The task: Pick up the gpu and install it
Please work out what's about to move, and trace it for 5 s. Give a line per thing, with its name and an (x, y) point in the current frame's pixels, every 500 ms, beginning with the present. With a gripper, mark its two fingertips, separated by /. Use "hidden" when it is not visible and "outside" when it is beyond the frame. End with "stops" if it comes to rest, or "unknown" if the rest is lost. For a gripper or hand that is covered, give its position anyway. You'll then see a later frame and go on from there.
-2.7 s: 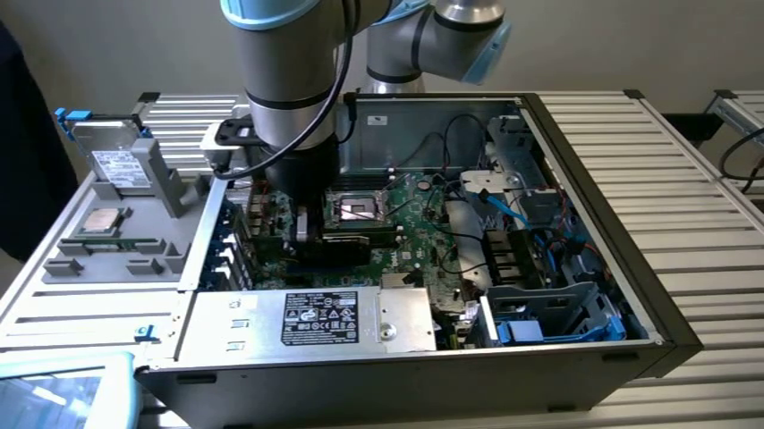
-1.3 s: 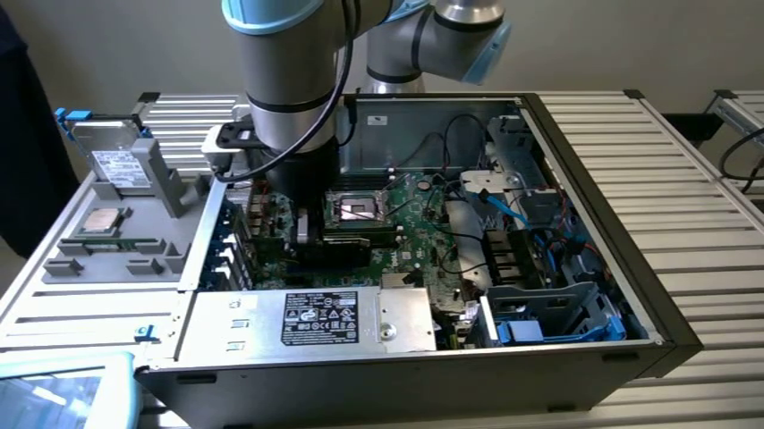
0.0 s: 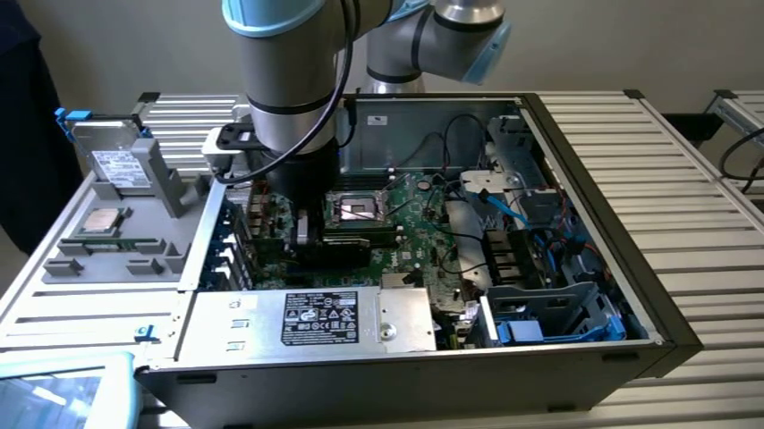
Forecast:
robot gripper: (304, 255)/(306, 248) (304, 255)/(306, 248) (304, 255)/(306, 248) (304, 256)/(306, 248) (304, 256)/(306, 248) (304, 256)/(306, 247) (304, 254)/(306, 242) (303, 252)/(306, 238) (302, 250)/(306, 233) (302, 246)/(305, 228) (301, 242)/(304, 224)

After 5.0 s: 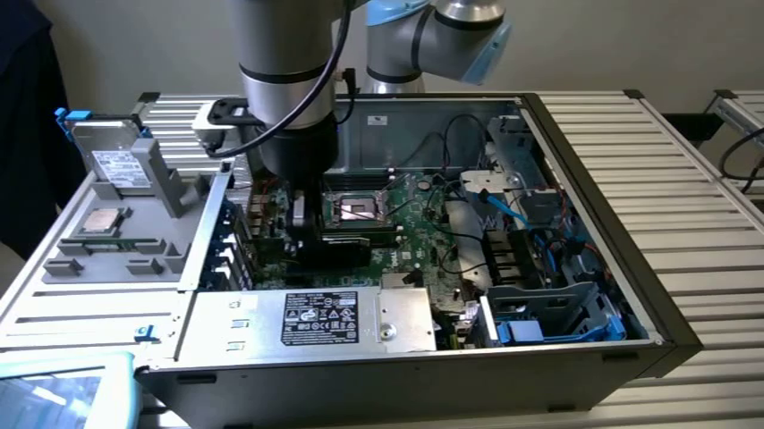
robot gripper: (301, 242)/(304, 224) (300, 237)/(304, 220) (300, 231)/(303, 217) (300, 227)/(302, 217) (300, 224)/(301, 218) (300, 224)/(301, 218) (299, 224)/(300, 218) (295, 223)/(296, 217) (285, 222)/(286, 216) (281, 223)/(282, 217) (279, 225)/(280, 219)

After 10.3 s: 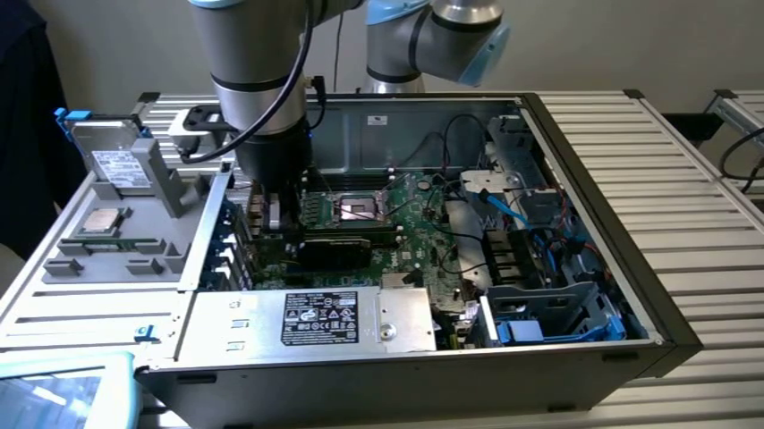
robot gripper: (277, 238)/(278, 232) (276, 236)/(277, 230) (275, 233)/(276, 227) (274, 231)/(275, 225) (287, 230)/(288, 224) (304, 230)/(305, 224) (321, 230)/(322, 224) (338, 230)/(338, 224) (346, 231)/(346, 225) stops

